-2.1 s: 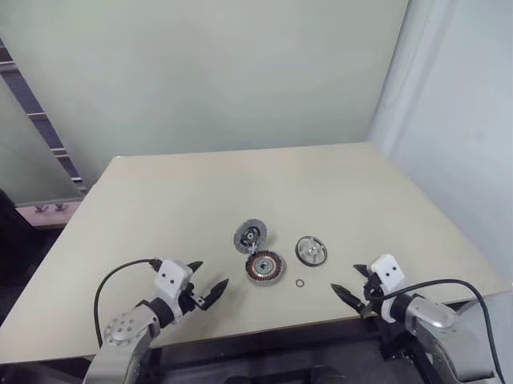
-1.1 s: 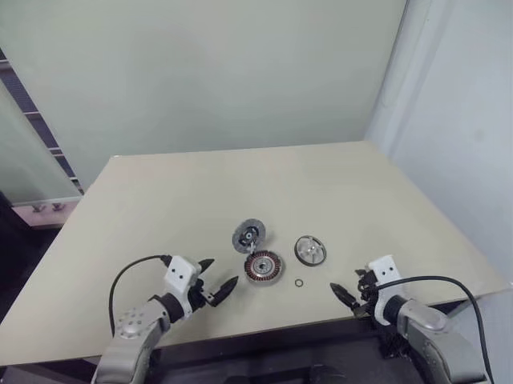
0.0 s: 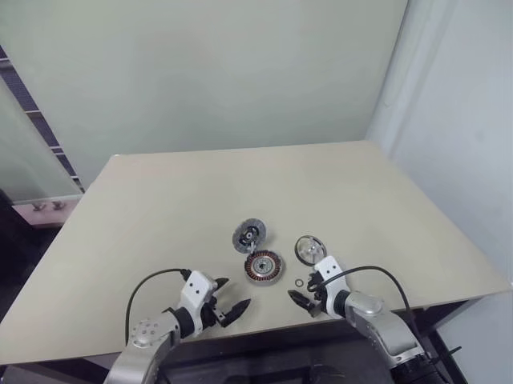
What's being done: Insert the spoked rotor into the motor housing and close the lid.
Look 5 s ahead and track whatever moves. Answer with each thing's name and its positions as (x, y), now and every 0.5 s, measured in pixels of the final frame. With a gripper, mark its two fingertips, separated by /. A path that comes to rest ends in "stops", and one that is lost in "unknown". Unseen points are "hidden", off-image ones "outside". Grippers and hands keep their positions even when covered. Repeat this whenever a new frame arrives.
small black ring: (299, 282) (299, 282) (295, 277) (284, 270) (268, 264) (262, 263) stops
left gripper: (229, 279)/(251, 299) (230, 278)/(252, 298) (229, 276)/(251, 297) (225, 274)/(247, 294) (217, 270)/(239, 290) (213, 269)/(236, 288) (212, 270)/(235, 289) (213, 269)/(235, 288) stops
right gripper: (288, 290)/(309, 274) (293, 287)/(303, 279) (293, 280)/(296, 277) (282, 273)/(285, 270) (266, 268)/(269, 265) (260, 266)/(263, 264) (262, 268)/(265, 265) (262, 267)/(265, 265) (262, 267)/(265, 265) (262, 267)/(265, 265) (259, 270)/(267, 262)

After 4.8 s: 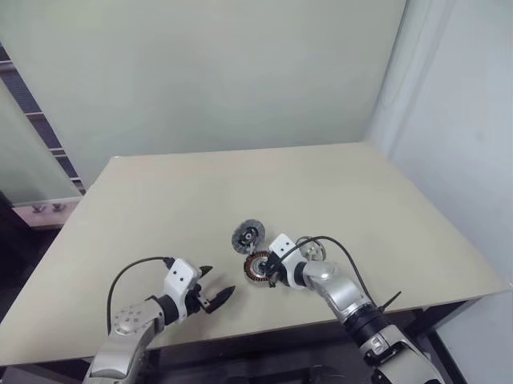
spoked rotor: (310, 251) (310, 251) (310, 251) (310, 251) (310, 251) (309, 251) (305, 250) (306, 249) (310, 244) (305, 244) (279, 247)
left gripper: (213, 266)/(236, 286) (214, 264)/(236, 284) (214, 263)/(236, 283) (215, 263)/(237, 282) (217, 264)/(240, 283) (221, 265)/(243, 284) stops
right gripper: (262, 267)/(265, 265) (253, 275)/(269, 259) (259, 271)/(265, 265) (261, 263)/(271, 254) (296, 240)/(314, 231) (308, 245)/(315, 242) (300, 247)/(305, 246) (307, 245)/(310, 244) (313, 247)/(315, 244) (310, 248)/(312, 245) (287, 246)/(288, 243)

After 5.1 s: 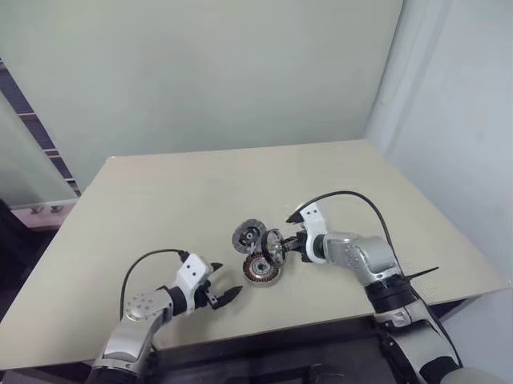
spoked rotor: (273, 248) (265, 262) (265, 261) (263, 261) (257, 265) (255, 265) (254, 264) (254, 264) (255, 265) (258, 267) (260, 267)
right gripper: (281, 246)/(282, 242) (272, 257)/(273, 254) (272, 256)/(273, 253) (269, 255)/(270, 252) (263, 256)/(268, 252) (262, 250)/(265, 247) (265, 250)/(268, 247) (268, 249)/(270, 246) (258, 259)/(261, 257) (267, 258)/(269, 255) (266, 252)/(268, 249)

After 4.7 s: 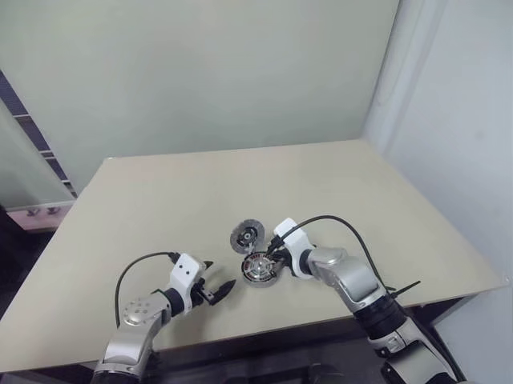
spoked rotor: (260, 267) (260, 267) (260, 267) (260, 267) (260, 267) (260, 267) (260, 267) (260, 267) (262, 265) (269, 262) (272, 272)
motor housing with copper coils: (261, 270) (261, 270) (261, 270) (261, 270) (261, 270) (261, 270) (261, 270) (261, 270) (263, 267) (270, 265) (273, 274)
round gray motor lid: (247, 237) (247, 237) (247, 237) (247, 237) (247, 237) (247, 237) (247, 237) (247, 237) (258, 236) (286, 238) (296, 249)
left gripper: (214, 262)/(236, 279) (214, 262)/(236, 280) (214, 263)/(236, 281) (214, 263)/(236, 281) (216, 263)/(237, 282) (219, 268)/(239, 288) (223, 280)/(241, 302) (225, 280)/(244, 303) stops
right gripper: (270, 256)/(273, 254) (263, 249)/(265, 246) (258, 257)/(261, 254) (258, 258)/(267, 251) (271, 262)/(285, 250) (285, 278)/(298, 256) (278, 298)/(277, 257) (273, 294)/(267, 261) (269, 285)/(267, 257) (268, 281)/(273, 251) (263, 286)/(282, 261)

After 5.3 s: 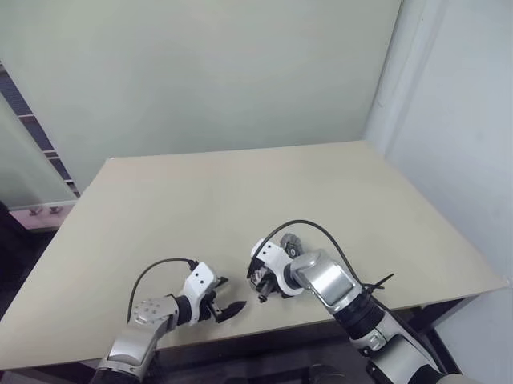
round gray motor lid: (293, 252) (294, 256) (294, 256) (291, 259) (274, 272) stops
left gripper: (229, 279)/(247, 302) (228, 282)/(246, 304) (227, 279)/(246, 301) (226, 277)/(244, 299) (221, 275)/(240, 298) (225, 275)/(240, 291) (230, 276)/(236, 284) (231, 277)/(233, 281) (232, 276)/(232, 278) (234, 277)/(235, 279) (256, 274)/(256, 277)
right gripper: (258, 289)/(280, 265) (248, 298)/(279, 262) (289, 257)/(311, 234) (302, 248)/(319, 232) (269, 271)/(286, 253) (269, 265)/(284, 243) (270, 269)/(280, 245) (267, 279)/(274, 255) (265, 284)/(270, 259) stops

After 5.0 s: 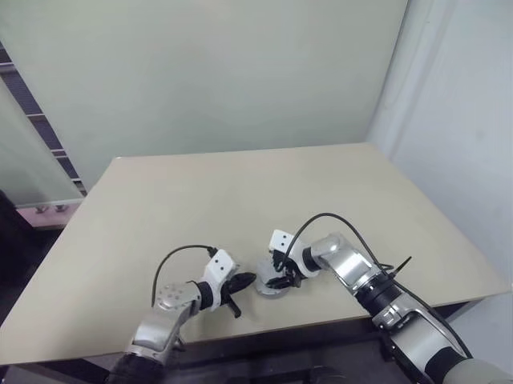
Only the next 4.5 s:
left gripper: (256, 274)/(256, 277) (262, 276)/(263, 278) (264, 275)/(265, 278) (264, 275)/(265, 278) (264, 275)/(265, 278) (263, 275)/(264, 277) (260, 274)/(261, 276) (256, 273)/(257, 275) (249, 264)/(250, 267) (238, 246)/(240, 248)
right gripper: (265, 285)/(273, 260) (269, 286)/(277, 261) (267, 283)/(278, 261) (273, 255)/(289, 244) (285, 260)/(303, 268) (280, 264)/(296, 279) (279, 268)/(292, 283) (280, 269)/(286, 277) (278, 269)/(282, 275) (275, 269)/(278, 275)

